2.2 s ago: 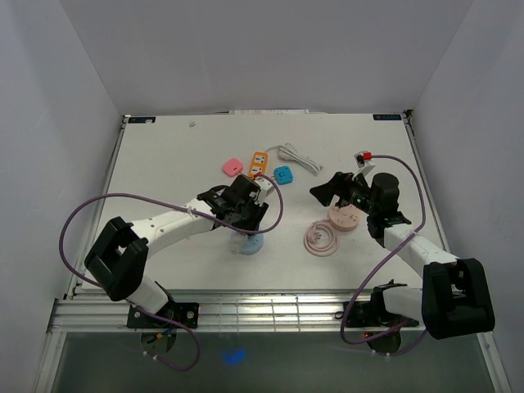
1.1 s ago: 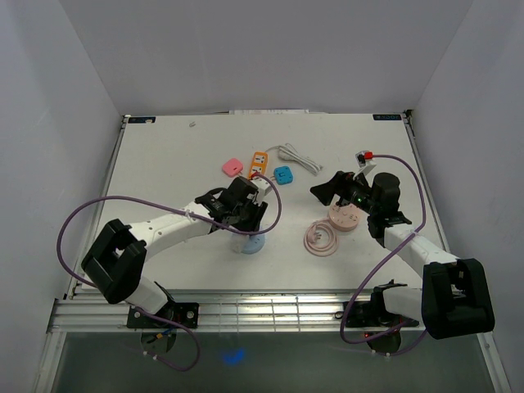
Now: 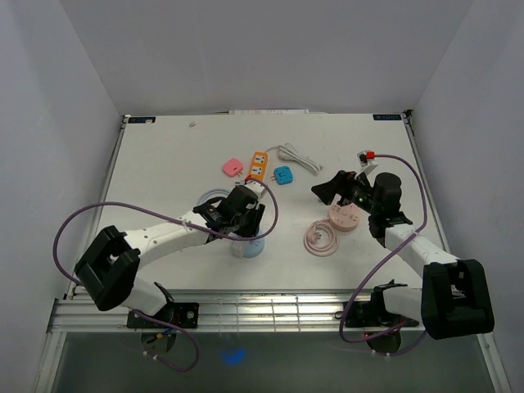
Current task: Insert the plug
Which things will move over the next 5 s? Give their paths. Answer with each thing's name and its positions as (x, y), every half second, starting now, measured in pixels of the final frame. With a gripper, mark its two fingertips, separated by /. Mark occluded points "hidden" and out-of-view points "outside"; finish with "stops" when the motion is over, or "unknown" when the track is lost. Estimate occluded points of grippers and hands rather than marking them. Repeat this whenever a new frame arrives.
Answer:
round light blue socket: (250, 244) (251, 244) (253, 242) (254, 242) (253, 242) (252, 242) (252, 242) (252, 242) (248, 240) (210, 228) (173, 217)
robot's left gripper: (246, 226)/(258, 231) (247, 227)/(259, 231) (248, 226)/(261, 229) (249, 226)/(262, 228) (249, 224)/(262, 227) (238, 227)/(263, 235) (252, 215)/(277, 224) (277, 239)/(296, 251) (273, 241)/(284, 247) (226, 221)/(238, 221) (207, 197)/(228, 192)
robot's right gripper: (313, 187)/(329, 185) (313, 188)/(329, 186) (314, 188)/(329, 186) (314, 188)/(329, 186) (314, 187)/(329, 186) (313, 188)/(328, 186) (312, 190)/(326, 189) (319, 185)/(336, 185) (326, 183)/(345, 184) (326, 184)/(344, 184) (322, 188)/(340, 189)

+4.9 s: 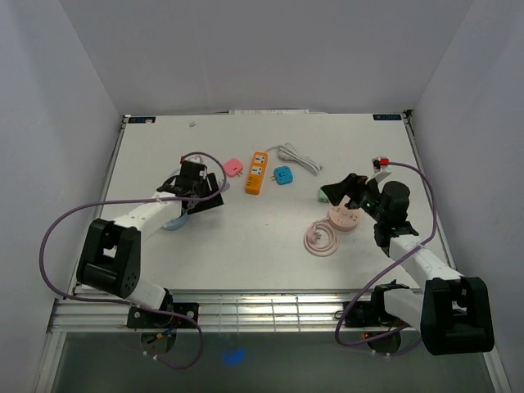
round pink socket: (345, 216) (345, 216) (345, 216) (345, 216) (313, 224) (287, 230) stops
robot's left gripper: (203, 207)/(221, 202) (226, 169)/(249, 166) (262, 167)/(284, 170) (258, 172)/(280, 174) (233, 166)/(255, 162) (217, 157)/(239, 150) (212, 172)/(228, 155) (216, 166)/(230, 148) (220, 169)/(236, 152) (223, 171)/(238, 156) (226, 169)/(238, 158)
robot's right gripper: (324, 186)/(342, 186) (321, 191)/(339, 193) (329, 182)/(351, 188) (338, 191)/(362, 197) (312, 211)/(334, 216) (296, 202)/(318, 204) (306, 192)/(328, 194) (309, 190)/(330, 192) stops

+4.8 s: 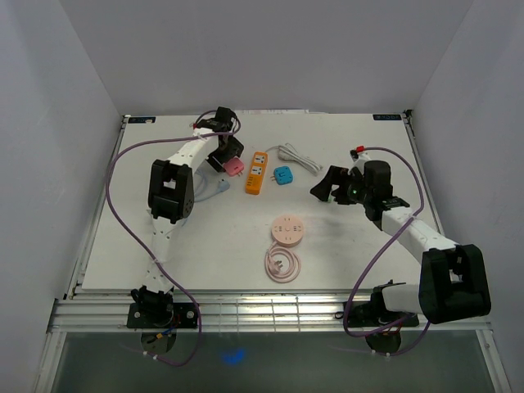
pink square plug: (233, 166) (236, 166) (236, 172) (237, 180) (237, 181) (237, 181) (237, 181) (236, 181) (236, 178) (249, 182) (257, 170)
robot's left gripper: (223, 170)/(237, 157) (227, 168)/(237, 159) (224, 175)/(234, 169) (218, 184)/(238, 175) (226, 175)/(247, 167) (225, 176)/(246, 168) (225, 182)/(245, 174) (228, 182)/(244, 175) (226, 174)/(244, 167) (241, 178)/(260, 179) (257, 176)/(271, 188)
robot's right gripper: (312, 190)/(331, 192) (312, 190)/(330, 192) (312, 190)/(330, 192) (312, 190)/(331, 192) (312, 190)/(331, 192) (313, 190)/(331, 192) (314, 191)/(332, 194) (314, 191)/(332, 194) (309, 194)/(325, 195) (302, 180)/(314, 182) (287, 174)/(297, 177)

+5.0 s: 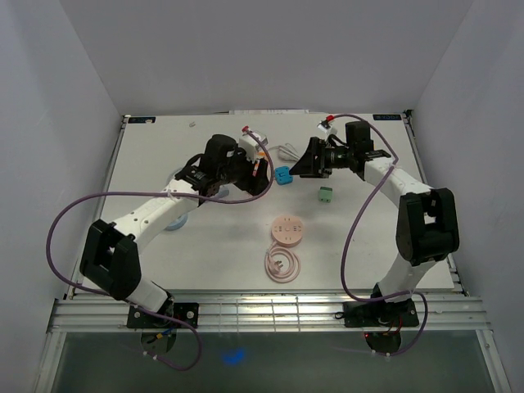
pink square plug: (256, 170) (262, 183) (264, 185) (270, 188) (274, 191) (277, 193) (297, 197) (311, 219) (308, 223) (305, 224) (302, 222)
robot's left gripper: (255, 174)/(270, 185) (259, 185)/(271, 199) (260, 183)/(272, 198) (261, 184)/(273, 199) (261, 184)/(272, 199) (253, 176)/(269, 197) (233, 173)/(256, 187) (229, 174)/(254, 183) (232, 180)/(256, 189) stops
robot's right gripper: (289, 172)/(299, 175) (268, 183)/(277, 186) (258, 192)/(266, 195) (255, 196)/(261, 197) (255, 196)/(257, 197) (264, 196)/(266, 197) (291, 197)/(295, 197) (308, 221)/(312, 221) (303, 221)/(307, 221) (299, 224)/(304, 224) (297, 221)/(301, 221)

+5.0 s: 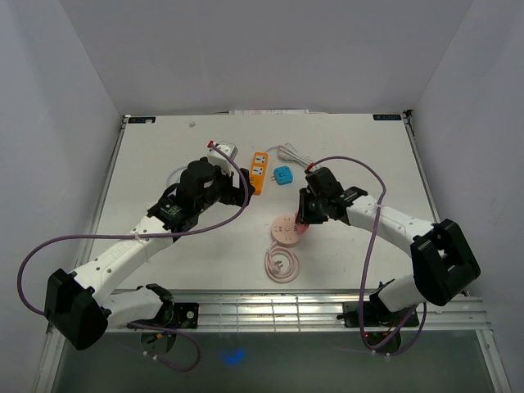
robot's left gripper: (229, 179)/(253, 187) (228, 179)/(253, 188) (227, 180)/(252, 188) (227, 181)/(252, 189) (227, 181)/(252, 189) (227, 182)/(252, 190) (226, 183)/(251, 191) (226, 184)/(251, 191) (236, 179)/(259, 187) (256, 164)/(271, 184) (280, 158)/(287, 179)
robot's right gripper: (297, 221)/(301, 221) (295, 222)/(299, 222) (295, 223)/(300, 223) (294, 222)/(299, 222) (294, 223)/(299, 222) (293, 221)/(298, 220) (293, 222)/(303, 220) (288, 219)/(304, 215) (288, 201)/(311, 197) (303, 180)/(326, 180) (311, 174)/(332, 175)

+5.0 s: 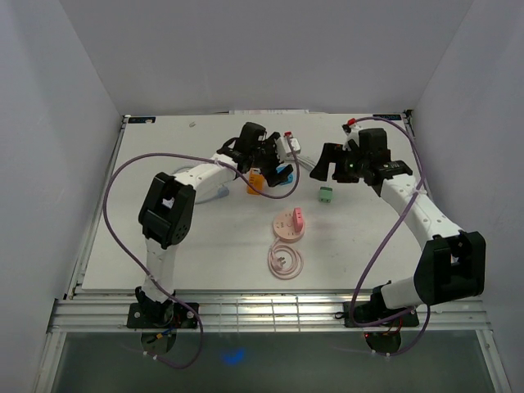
blue square plug: (282, 175) (282, 175) (282, 172) (282, 171) (282, 173) (279, 186) (283, 181) (292, 179) (296, 179) stops
robot's left gripper: (280, 158)/(287, 179) (281, 167)/(287, 186) (277, 161)/(285, 180) (276, 158)/(284, 178) (281, 165)/(286, 181) (280, 180)/(283, 195) (284, 172)/(286, 190) (294, 167)/(295, 186) (297, 168)/(298, 187) stops
robot's right gripper: (311, 174)/(332, 175) (317, 174)/(336, 177) (316, 174)/(334, 176) (316, 173)/(333, 176) (317, 173)/(334, 175) (316, 174)/(330, 177) (307, 181)/(320, 185) (299, 173)/(308, 179) (293, 173)/(300, 177) (291, 173)/(295, 176) (291, 174)/(293, 175)

